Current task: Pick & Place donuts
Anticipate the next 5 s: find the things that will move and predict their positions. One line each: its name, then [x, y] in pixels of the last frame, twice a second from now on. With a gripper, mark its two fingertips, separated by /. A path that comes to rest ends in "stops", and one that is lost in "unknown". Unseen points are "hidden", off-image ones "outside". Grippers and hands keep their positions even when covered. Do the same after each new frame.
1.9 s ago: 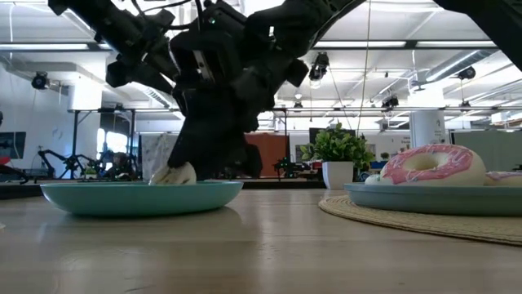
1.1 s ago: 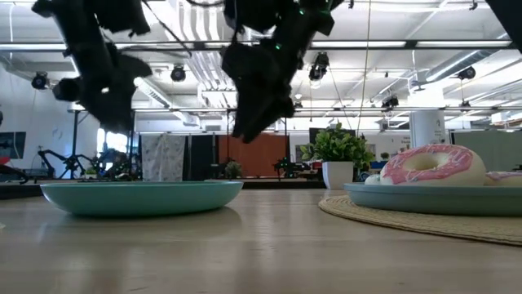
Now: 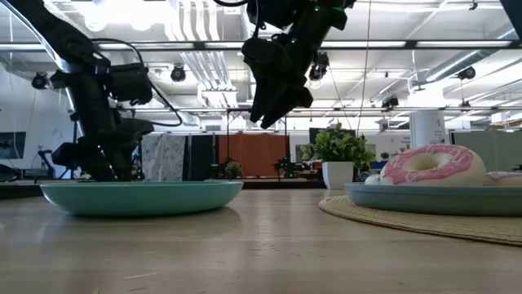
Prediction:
blue iced donut: hidden hidden [122, 164] [117, 169] [116, 171] [134, 171] [165, 182] [171, 184] stops
robot's left gripper: [116, 187]/[127, 183] [119, 191]/[122, 191] [157, 143]/[157, 143] [123, 177]/[124, 176] [116, 167]/[121, 165] [128, 160]/[133, 156] [128, 156]/[133, 151] [73, 148]/[75, 141] outside outside outside
robot's right gripper: [254, 122]/[262, 128] [254, 123]/[263, 128] [259, 125]/[267, 130] [259, 125]/[266, 130] [258, 124]/[265, 129] [209, 95]/[214, 109] [171, 123]/[172, 125] [190, 123]/[191, 125] [200, 129]/[201, 131] [211, 137]/[212, 139] [226, 139]/[227, 143]

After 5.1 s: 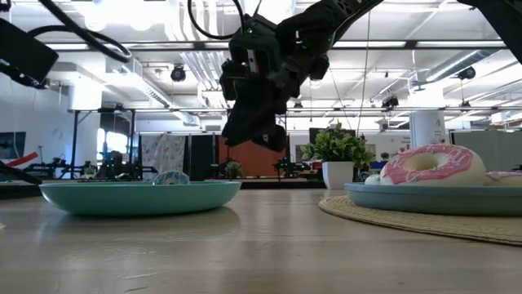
yellow donut: hidden hidden hidden [51, 48] [152, 11] [200, 26] [228, 33] [236, 29] [246, 43] [243, 105] [211, 151]
robot's left gripper: outside outside outside outside outside [206, 8]/[206, 8] [235, 25]/[235, 25] [242, 20]/[242, 20] [240, 35]/[241, 20] [198, 67]/[204, 56] [153, 61]/[160, 49]
robot's right gripper: [226, 138]/[228, 143] [225, 136]/[228, 144] [229, 138]/[232, 147] [227, 117]/[228, 126] [229, 28]/[224, 37] [236, 24]/[225, 31] [245, 31]/[230, 37] [247, 34]/[233, 39] [244, 41]/[241, 43] [256, 107]/[256, 108] [211, 145]/[211, 146]

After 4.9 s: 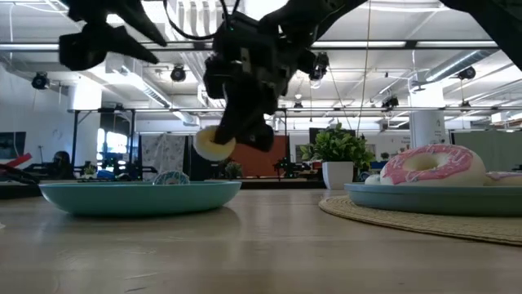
yellow donut: [214, 143] [198, 181] hidden hidden hidden hidden hidden hidden hidden hidden hidden
red iced donut: hidden hidden hidden hidden hidden hidden hidden [55, 184] [134, 163] [133, 188] [133, 193]
robot's left gripper: [161, 54]/[167, 43] [143, 70]/[150, 59] [118, 75]/[123, 64] outside outside outside outside [53, 141]/[53, 140] [142, 167]/[142, 167] [123, 176]/[134, 173] [167, 145]/[178, 142]
robot's right gripper: [222, 146]/[222, 146] [203, 175]/[207, 181] [218, 156]/[221, 159] [262, 154]/[265, 156] [293, 138]/[296, 140] [314, 149]/[317, 151] [311, 148]/[313, 150] [303, 146]/[306, 148] [303, 146]/[306, 148] stops

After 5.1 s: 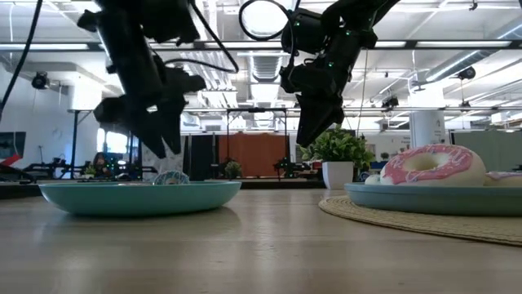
blue iced donut: [171, 184] [171, 184] [167, 186] [162, 188] stops
red iced donut: [133, 193] [133, 193] [125, 194] [117, 195] stops
teal plate: [140, 198] [140, 198] [129, 200] [117, 203] [113, 203] stops
robot's left gripper: [167, 153]/[178, 150] [164, 169]/[175, 167] [165, 176]/[175, 174] [161, 176]/[169, 174] [167, 154]/[173, 150] [186, 84]/[191, 70] [207, 75]/[209, 59] [199, 64]/[199, 50] [177, 70]/[172, 54] [163, 100]/[160, 84] [157, 99]/[153, 84]
robot's right gripper: [299, 145]/[302, 147] [299, 144]/[302, 147] [299, 145]/[303, 147] [299, 145]/[303, 147] [294, 136]/[298, 142] [288, 94]/[289, 101] [355, 59]/[355, 64] [394, 36]/[393, 43] [393, 52]/[391, 60] [406, 111]/[403, 118] [409, 105]/[406, 112]

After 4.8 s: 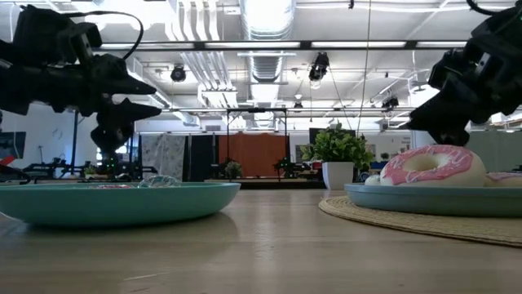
robot's left gripper: [159, 105]/[155, 89] [153, 73]/[148, 57] [141, 40]/[133, 22] [115, 1]/outside [114, 1]/outside [86, 37]/[61, 23] [125, 74]/[113, 68] [129, 79]/[121, 73] stops
robot's right gripper: [410, 120]/[408, 127] [411, 75]/[408, 82] [417, 61]/[412, 69] stops

